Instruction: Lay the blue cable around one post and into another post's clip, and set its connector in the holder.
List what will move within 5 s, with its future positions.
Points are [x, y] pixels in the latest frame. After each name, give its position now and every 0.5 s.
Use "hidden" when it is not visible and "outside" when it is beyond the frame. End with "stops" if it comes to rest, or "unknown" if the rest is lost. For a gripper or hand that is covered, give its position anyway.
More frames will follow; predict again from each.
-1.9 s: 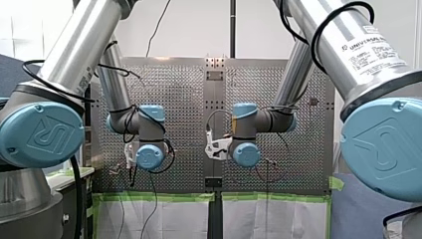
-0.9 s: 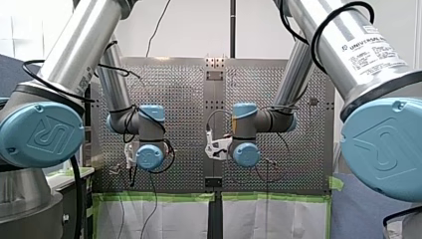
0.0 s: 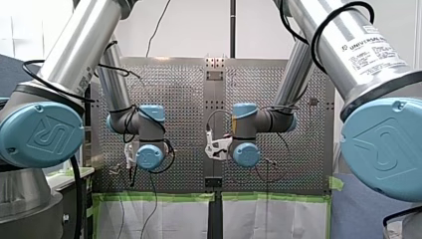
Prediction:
blue cable: [156, 197] [156, 197] [156, 197] [156, 197] [155, 196] [151, 196] [140, 196] [141, 192] [147, 183] [151, 172] [149, 160]
robot's left gripper: [166, 145] [166, 145] [166, 145] [166, 145] [166, 145] [160, 144] [152, 150] [155, 143] [159, 126] [160, 109] [156, 91]
robot's right gripper: [229, 142] [229, 142] [229, 142] [229, 142] [229, 142] [226, 145] [224, 166] [227, 168] [226, 150] [225, 120] [219, 89]

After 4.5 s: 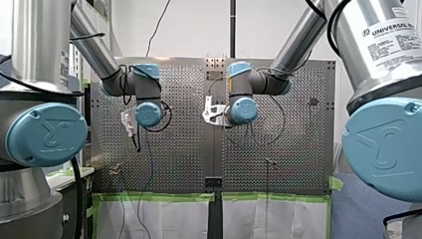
blue cable: [151, 172] [149, 160] [143, 147] [132, 138] [124, 131] [118, 128] [115, 129] [111, 129] [109, 131] [108, 133] [109, 135]
robot's left gripper: [160, 109] [156, 91] [146, 71] [139, 58] [132, 42] [129, 50] [121, 51] [115, 53] [113, 62] [114, 70] [116, 72]
robot's right gripper: [225, 120] [219, 89] [216, 58] [210, 59] [206, 58] [203, 60] [198, 59] [192, 58] [191, 57] [187, 68] [190, 67]

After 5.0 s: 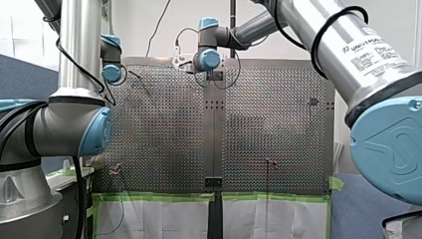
blue cable: [109, 135] [111, 136] [115, 135] [118, 135] [119, 136] [119, 136] [117, 134] [117, 131] [124, 128] [132, 127] [139, 128]
robot's left gripper: [116, 72] [116, 79] [119, 84] [121, 87] stops
robot's right gripper: [190, 67] [189, 66] [190, 52] [191, 44] [193, 58] [200, 67] [206, 75] [219, 86] [237, 97] [254, 116] [257, 145]

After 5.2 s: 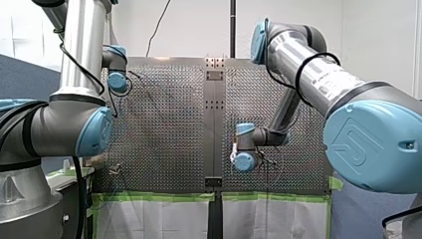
blue cable: [141, 129] [145, 132] [148, 129] [153, 125] [160, 121] [167, 118] [171, 120] [169, 128] [169, 129] [169, 131] [169, 133]
robot's right gripper: [260, 158] [266, 184] [277, 174] [291, 163] [306, 156] [327, 149] [337, 162] [322, 165] [323, 166] [315, 162] [309, 173]

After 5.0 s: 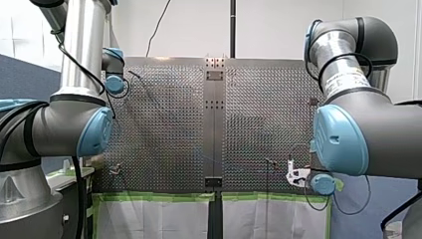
robot's left gripper: [118, 87] [117, 87] [118, 88] [111, 90] [112, 85] [106, 57] [112, 29] [121, 39] [124, 51] [126, 49] [124, 54]
robot's right gripper: [309, 173] [307, 172] [305, 170] [298, 170] [295, 170] stops

